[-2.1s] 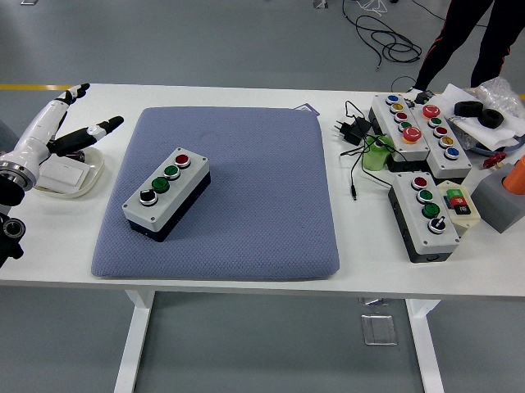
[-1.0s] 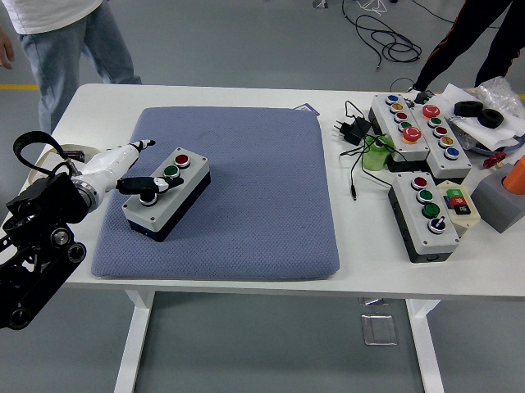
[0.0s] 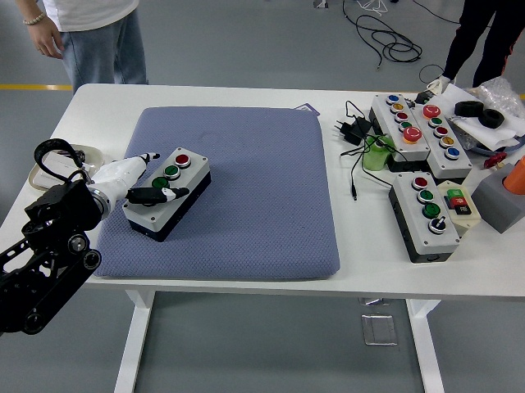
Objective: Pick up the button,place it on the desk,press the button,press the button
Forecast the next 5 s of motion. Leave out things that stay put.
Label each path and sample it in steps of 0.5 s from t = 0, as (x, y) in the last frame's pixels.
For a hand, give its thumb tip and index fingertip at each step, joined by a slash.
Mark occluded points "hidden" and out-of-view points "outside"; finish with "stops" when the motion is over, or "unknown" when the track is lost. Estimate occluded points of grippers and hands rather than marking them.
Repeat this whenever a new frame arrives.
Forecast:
grey four-button control box: (167, 194) (167, 194) (167, 194) (169, 195) (174, 197) (187, 203) (205, 208) (211, 202) (217, 199) (217, 209) (214, 207)
white and black robot hand: (188, 191)/(159, 156) (191, 197)/(162, 160) (191, 200)/(161, 160) (196, 201)/(167, 161) (199, 201)/(176, 165) (208, 210)/(194, 173) (220, 218)/(214, 179) (226, 216)/(224, 175) (231, 214)/(232, 172) (231, 223)/(233, 182) (226, 221)/(233, 178)

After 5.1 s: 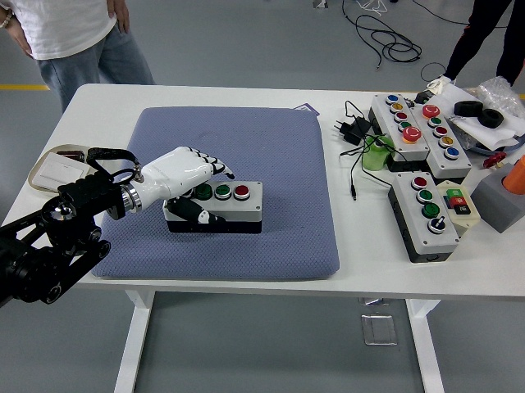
white and black robot hand: (225, 220)/(233, 178) (235, 188)/(237, 124) (255, 153)/(251, 98) (252, 188)/(241, 156) (243, 205)/(231, 181) (235, 214)/(223, 192) (234, 218)/(224, 195) (255, 192)/(246, 168) (252, 202)/(242, 181) (256, 208)/(246, 188) (253, 213)/(243, 193)

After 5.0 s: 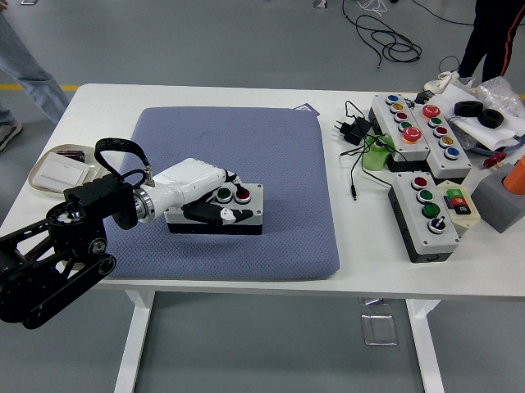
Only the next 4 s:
white and black robot hand: (253, 213)/(243, 193) (252, 214)/(243, 195) (197, 78)/(183, 50) (115, 52)/(110, 39) (80, 76)/(95, 82) (65, 83)/(87, 92) (66, 82)/(87, 91) stops

